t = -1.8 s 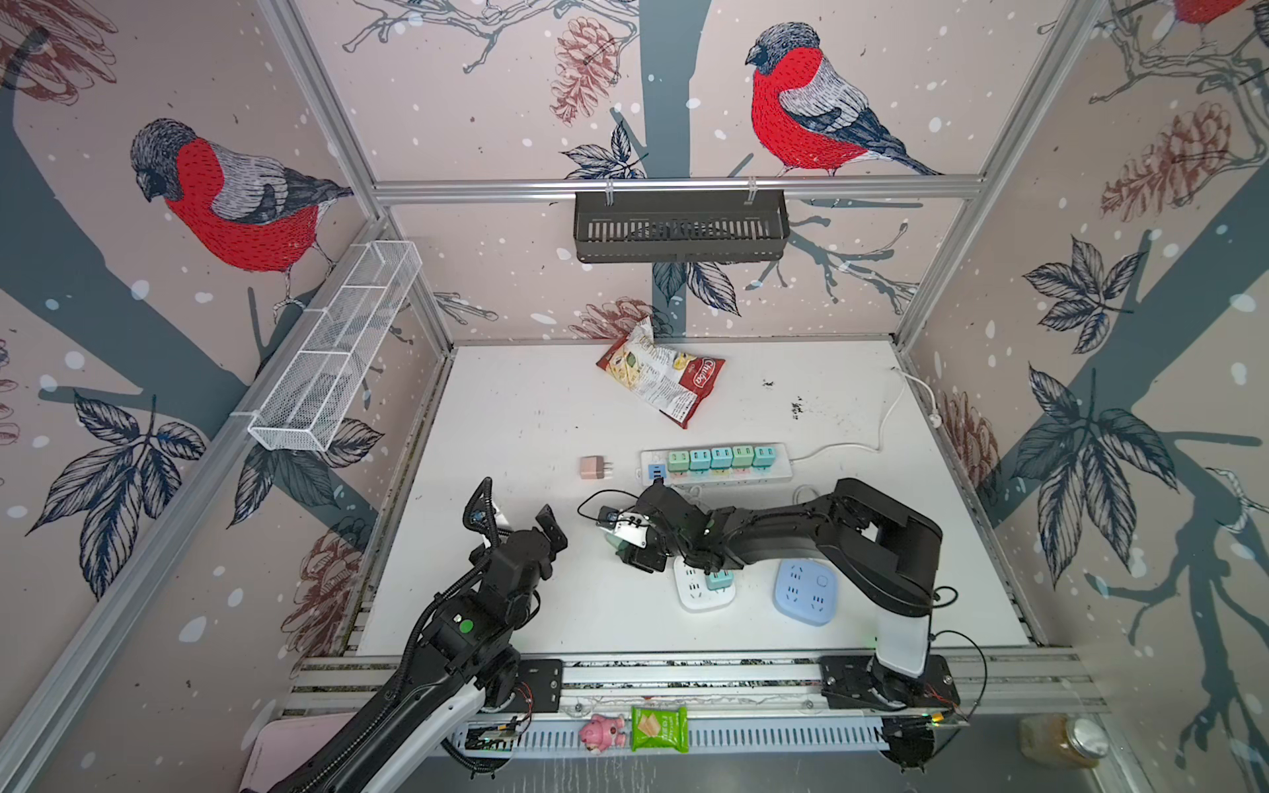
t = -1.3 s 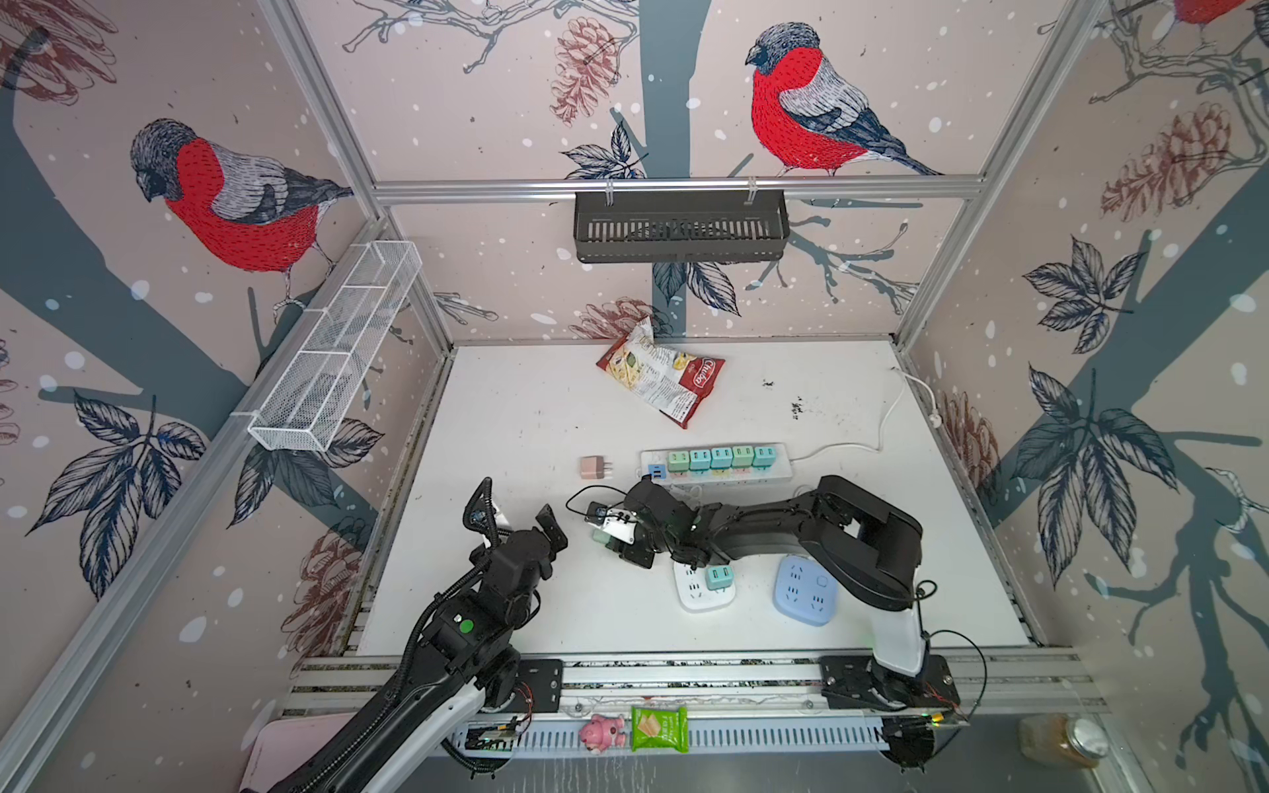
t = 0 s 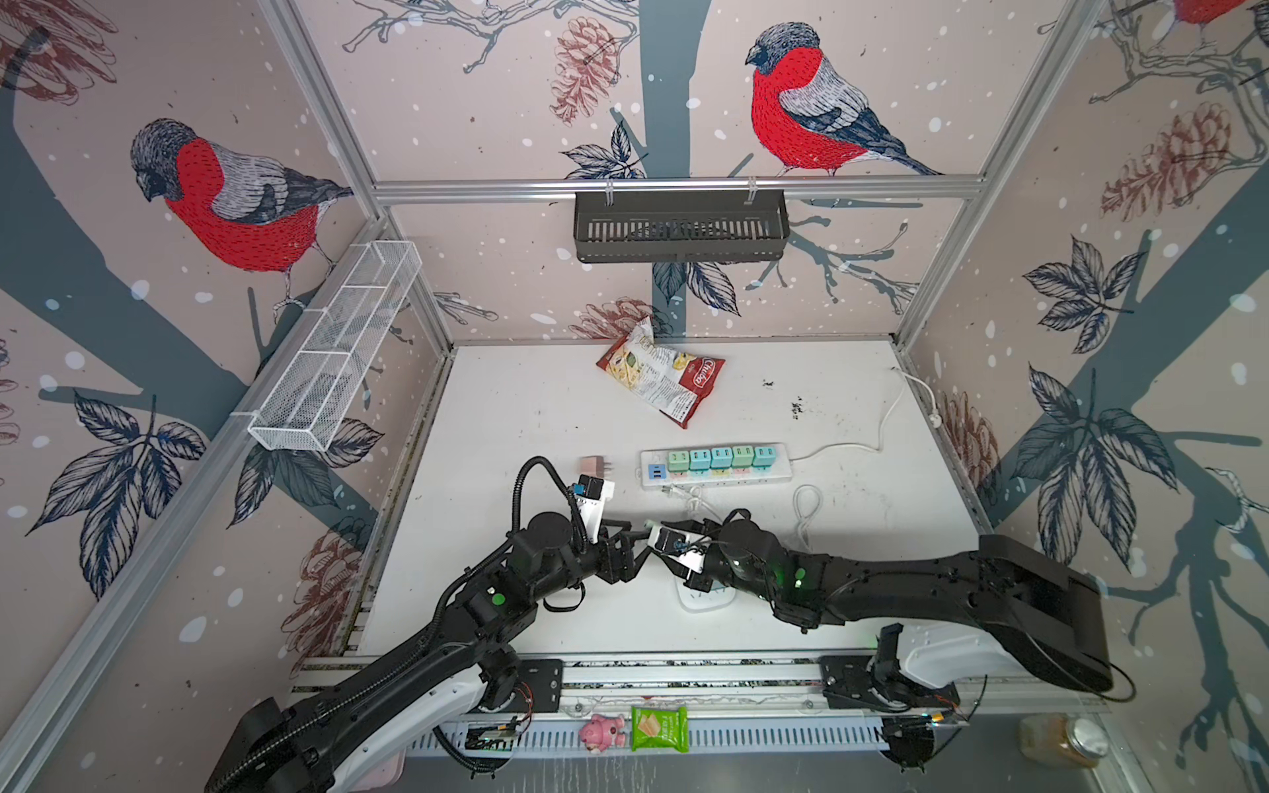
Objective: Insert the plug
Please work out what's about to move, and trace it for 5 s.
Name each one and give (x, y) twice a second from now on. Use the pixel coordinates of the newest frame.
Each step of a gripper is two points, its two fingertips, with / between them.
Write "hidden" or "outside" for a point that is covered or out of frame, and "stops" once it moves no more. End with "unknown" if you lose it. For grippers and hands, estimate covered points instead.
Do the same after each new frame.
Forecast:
green plug adapter: (652, 537) (661, 540) (667, 535) hidden (692, 583) hidden hidden hidden hidden hidden (702, 579)
robot's left gripper: (631, 525)/(659, 537) (646, 530)/(666, 539) (660, 529)/(669, 533) (647, 511)/(658, 519) (690, 565)/(697, 581) (698, 577)/(704, 592) (698, 571)/(705, 586) (700, 572)/(707, 588) (700, 572)/(707, 587) (684, 554)/(708, 601) (628, 449)/(681, 474)
robot's right gripper: (654, 550)/(662, 526) (660, 553)/(668, 528) (658, 557)/(671, 522) (706, 521)/(736, 483) (769, 469)/(805, 456) (779, 465)/(815, 456) (779, 466)/(815, 456) (779, 466)/(814, 456) (794, 443)/(835, 444) (796, 491)/(839, 513) (787, 533)/(808, 542)

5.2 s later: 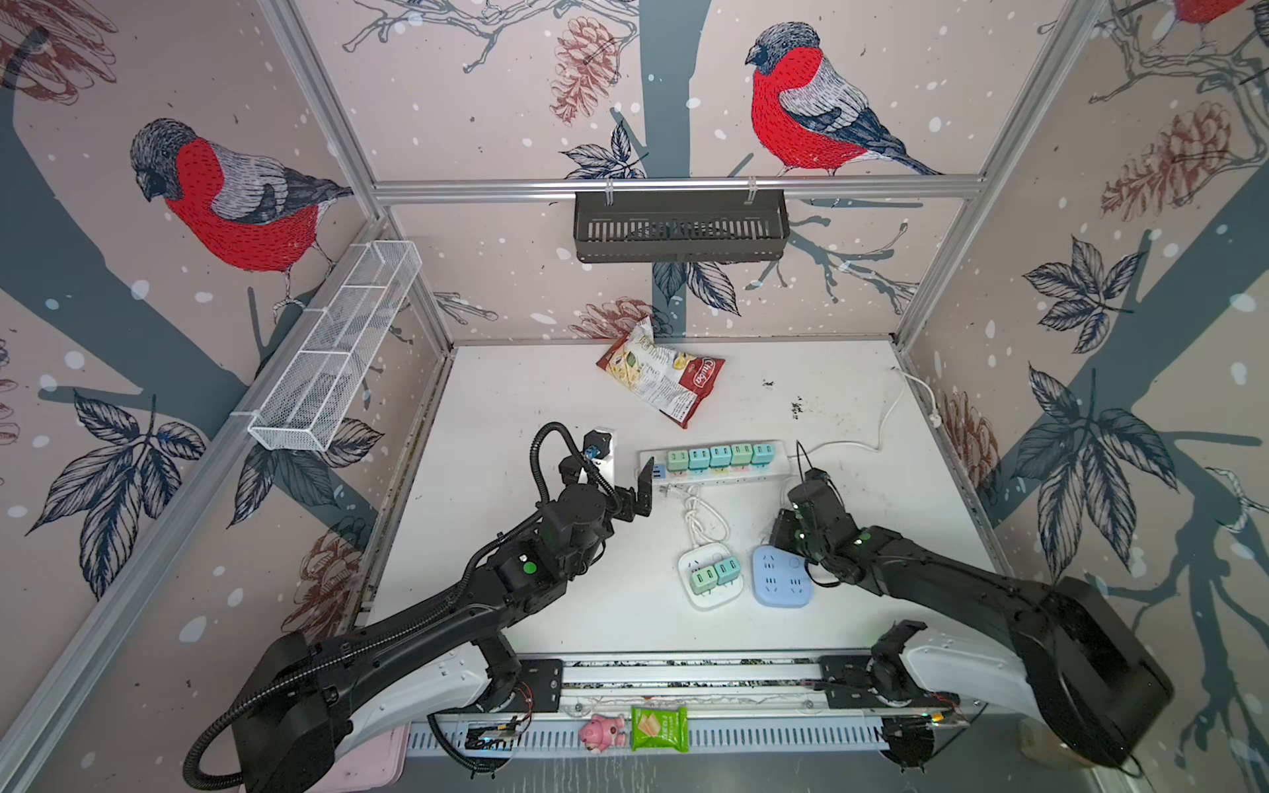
pink plug adapter: hidden (591, 468) (591, 468) (591, 468) (591, 468) hidden hidden (581, 476) (594, 461) (643, 456) (699, 460)
blue square socket block: (781, 577) (736, 528) (738, 533) stops
long white power strip: (714, 464) (692, 446) stops
robot's left gripper: (597, 447)/(651, 459) (556, 448)/(610, 448) (557, 448)/(609, 445) (539, 456)/(589, 446) (487, 483)/(526, 449) (475, 497)/(508, 459) (476, 497)/(510, 460) (476, 497)/(509, 459) (478, 491)/(513, 455) (543, 454)/(588, 450) (659, 457)/(689, 490)
robot's right gripper: (776, 527)/(779, 528) (723, 482)/(726, 482) (743, 494)/(752, 494) (725, 470)/(767, 470) (620, 468)/(668, 459) (568, 457)/(609, 435) (558, 486)/(592, 459) (572, 489)/(591, 474) (585, 488)/(600, 475) (651, 447)/(670, 432) (692, 483)/(708, 463)

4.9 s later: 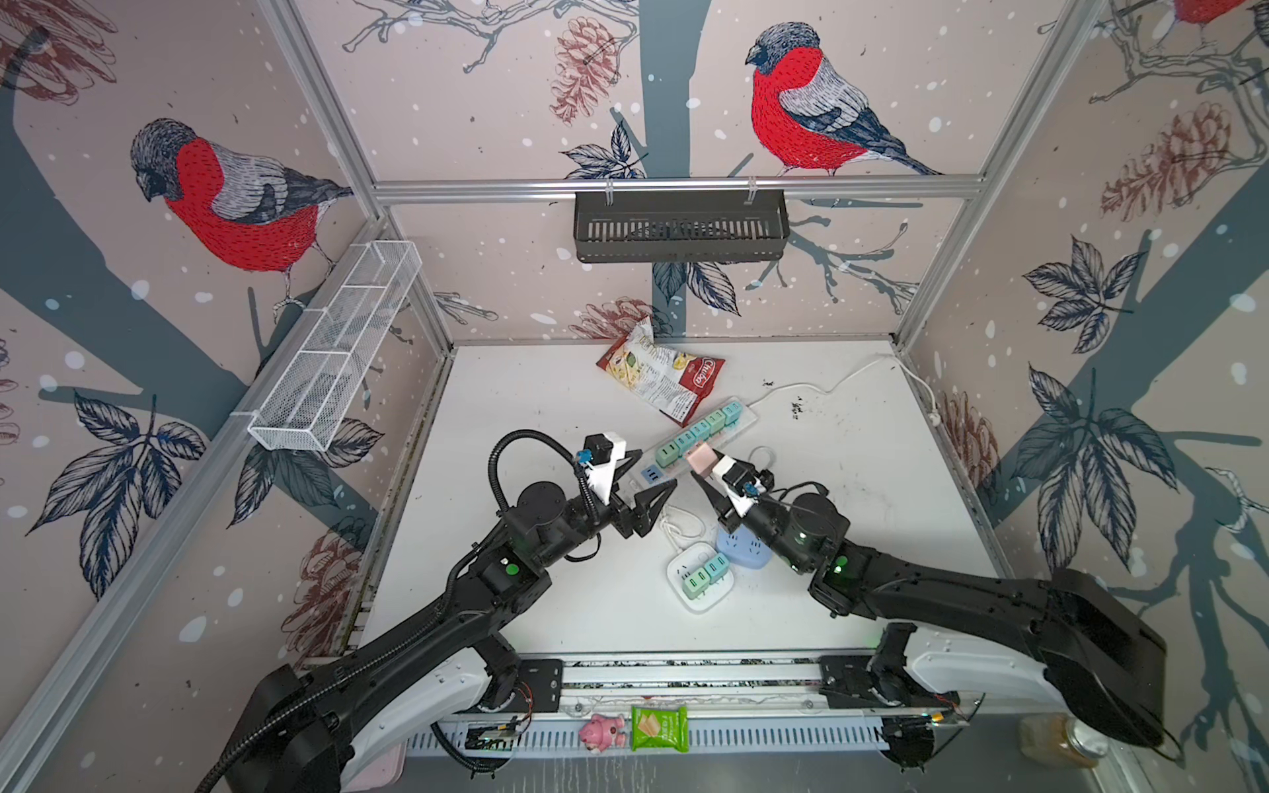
pink plug adapter: (700, 458) (697, 466) (693, 474) (690, 482) (721, 505) (751, 528) (764, 538) stops
robot's left gripper: (641, 452)/(674, 481) (684, 464)/(709, 497) (711, 482)/(717, 491) (693, 481)/(703, 492) (746, 529)/(749, 545) (770, 525)/(770, 541) stops
robot's right gripper: (693, 471)/(711, 453) (694, 495)/(708, 474) (700, 495)/(715, 474) (730, 502)/(774, 461) (820, 436)/(871, 442) (852, 445)/(900, 465) stops

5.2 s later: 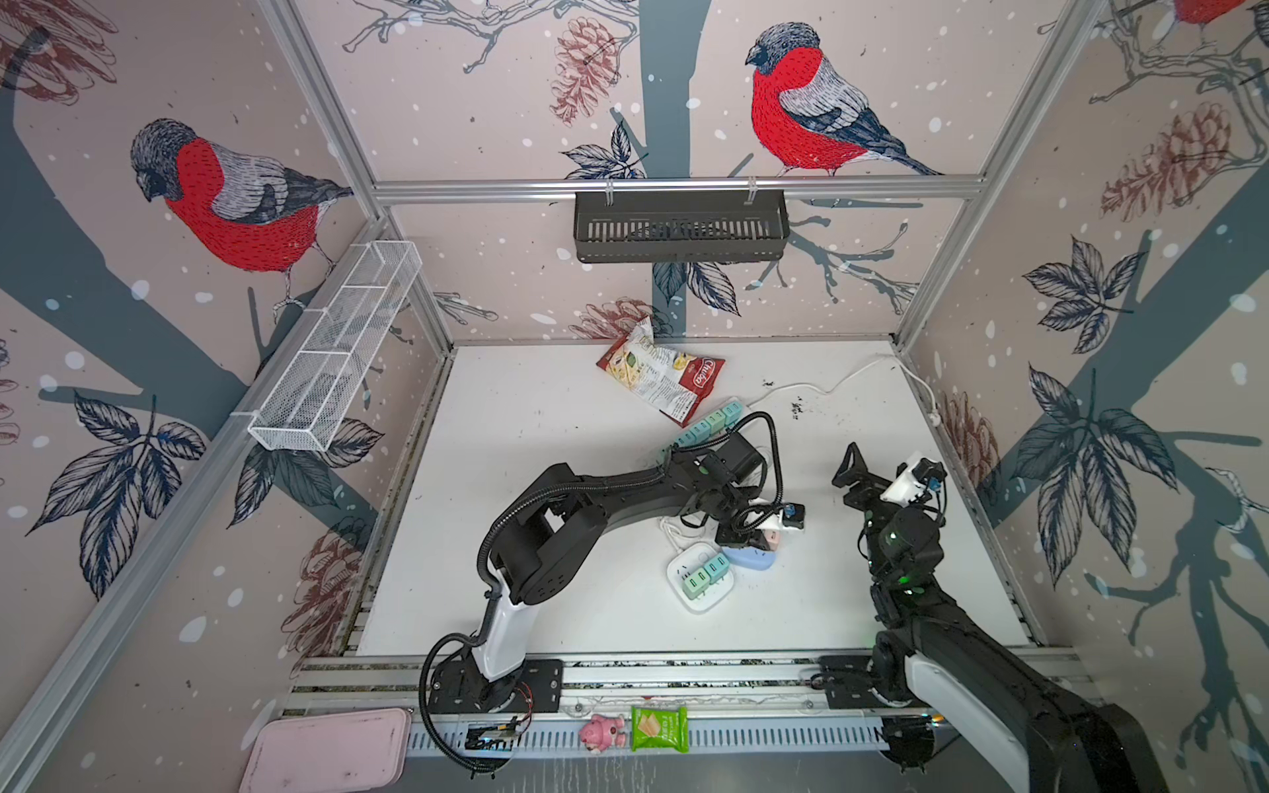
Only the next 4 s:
robot's left gripper: (768, 534)/(766, 549) (759, 535)/(757, 549) (756, 533)/(754, 547) (749, 501)/(750, 550) (589, 435)/(633, 464) (483, 460)/(534, 453) (490, 449)/(539, 444) stops
robot's right gripper: (853, 445)/(900, 464) (853, 445)/(901, 464) (854, 445)/(901, 464) (879, 420)/(924, 450) (853, 442)/(905, 462) (842, 451)/(894, 461) (840, 441)/(892, 450) stops

